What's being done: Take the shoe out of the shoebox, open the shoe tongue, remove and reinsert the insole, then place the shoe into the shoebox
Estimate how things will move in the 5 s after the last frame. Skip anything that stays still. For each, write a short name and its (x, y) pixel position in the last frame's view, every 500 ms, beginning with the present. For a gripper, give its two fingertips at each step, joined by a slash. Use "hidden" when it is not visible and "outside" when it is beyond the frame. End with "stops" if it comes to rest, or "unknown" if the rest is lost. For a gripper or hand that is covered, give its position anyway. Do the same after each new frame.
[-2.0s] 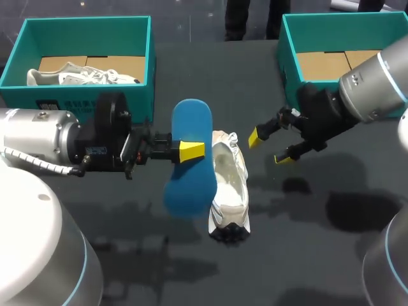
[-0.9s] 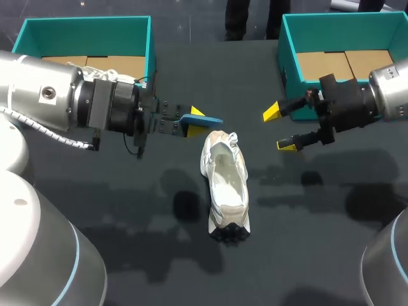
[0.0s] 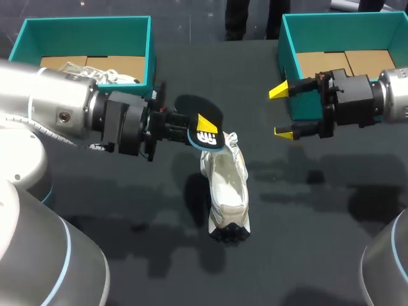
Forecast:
black and blue insole: (201, 122) (205, 118) (217, 119) (224, 113) (230, 113) (234, 114) stops
robot's left gripper: (215, 134)/(215, 136) (219, 131)/(218, 133) (229, 138)/(228, 140) (234, 133)/(234, 134) (245, 136)/(244, 137) (246, 135)/(246, 136) (248, 136)/(248, 137) (248, 132)/(248, 133) stops
robot's right gripper: (269, 97)/(273, 129) (269, 93)/(271, 126) (260, 87)/(262, 121) (254, 84)/(254, 119) (249, 82)/(248, 117) (246, 85)/(244, 113) (238, 91)/(238, 107) (235, 93)/(235, 107) (234, 100)/(233, 102) (234, 100)/(233, 102) (234, 89)/(233, 112)

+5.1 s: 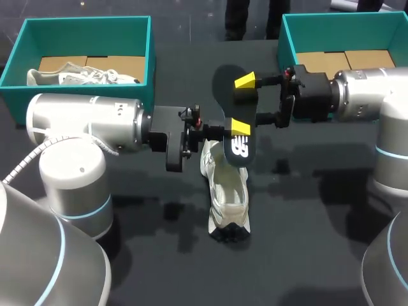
black and blue insole: (237, 114) (237, 115) (237, 115) (237, 115) (237, 115) (235, 113) (234, 111) (233, 111) (227, 112) (223, 112) (223, 112)
robot's left gripper: (249, 132)/(249, 134) (249, 132)/(249, 134) (249, 132)/(249, 134) (249, 132)/(249, 134) (249, 132)/(249, 134) (249, 132)/(249, 134) (249, 132)/(248, 134) (247, 125)/(245, 136) (213, 110)/(206, 141) (178, 97)/(170, 129) (170, 61)/(151, 98)
robot's right gripper: (234, 86)/(233, 114) (235, 84)/(233, 117) (235, 78)/(235, 110) (247, 82)/(244, 112) (242, 102)/(242, 114) (235, 104)/(235, 116) (229, 109)/(229, 111) (227, 109)/(227, 110) (222, 111)/(222, 113) (217, 109)/(217, 111) (217, 109)/(218, 111)

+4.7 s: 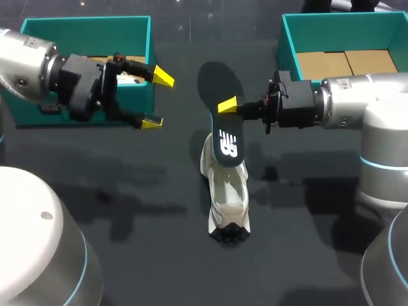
robot's left gripper: (171, 84)/(161, 120) (175, 58)/(150, 93) (203, 30)/(170, 64) (232, 32)/(194, 56) (249, 39)/(206, 49) (249, 38)/(205, 41) (219, 50)/(176, 59) (202, 44)/(168, 69) (184, 51)/(164, 80) (171, 55)/(166, 90) (170, 61)/(166, 95)

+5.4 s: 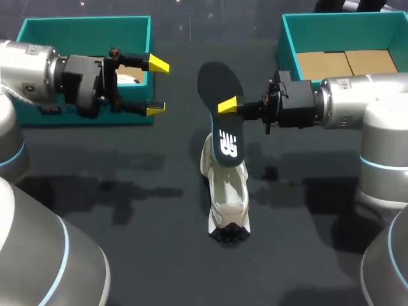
black and blue insole: (223, 112) (219, 117) (212, 122) (208, 121) (206, 122) (204, 123) (194, 129) (182, 136) (173, 141) (172, 144) (171, 147)
robot's left gripper: (167, 72)/(164, 106) (184, 79)/(184, 110) (200, 90)/(199, 108) (208, 98)/(207, 108) (210, 102)/(210, 107) (211, 106)/(211, 108) (198, 106)/(198, 108) (184, 117)/(184, 119) (181, 123)/(181, 125) (177, 127)/(177, 129) (184, 137)/(184, 140)
robot's right gripper: (217, 109)/(218, 111) (214, 113)/(214, 115) (206, 118)/(206, 120) (201, 118)/(201, 119) (199, 119)/(199, 120) (198, 119)/(199, 122) (217, 110)/(217, 128) (228, 114)/(226, 130) (239, 119)/(235, 128) (262, 140)/(252, 134) (263, 159)/(254, 145)

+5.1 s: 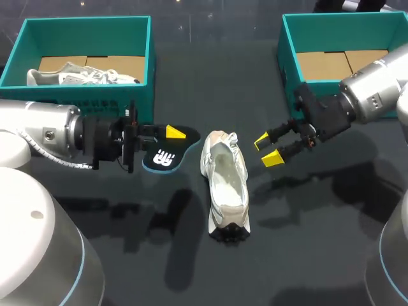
black and blue insole: (171, 147) (178, 148) (185, 153) (190, 162) (203, 169) (215, 174) (223, 178) (227, 180) (230, 182) (231, 186) (231, 186)
robot's left gripper: (184, 140)/(184, 142) (186, 143)/(186, 145) (194, 158)/(194, 160) (196, 164)/(196, 167) (214, 178)/(214, 181) (224, 181)/(224, 183) (229, 187)/(229, 190) (234, 188)/(233, 190) (239, 188)/(239, 191) (240, 192)/(239, 194) (241, 193)/(240, 196)
robot's right gripper: (263, 164)/(256, 149) (262, 170)/(258, 151) (261, 192)/(260, 167) (265, 196)/(264, 170) (265, 209)/(264, 179) (260, 215)/(259, 183) (253, 207)/(252, 176) (251, 206)/(251, 176) (252, 208)/(251, 178) (253, 211)/(254, 181) (253, 212)/(254, 182)

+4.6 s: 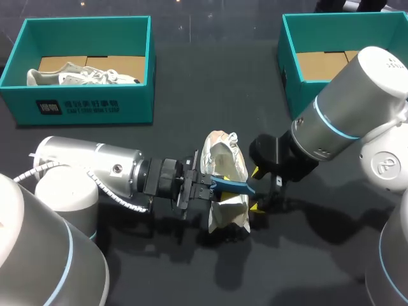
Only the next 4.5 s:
robot's left gripper: (240, 192)/(239, 195) (241, 193)/(241, 196) (241, 192)/(241, 194) (237, 189)/(237, 191) (236, 188)/(236, 190) (233, 186)/(233, 188) (234, 184)/(234, 187) (237, 178)/(237, 192) (237, 188)/(237, 190) (233, 187)/(233, 189)

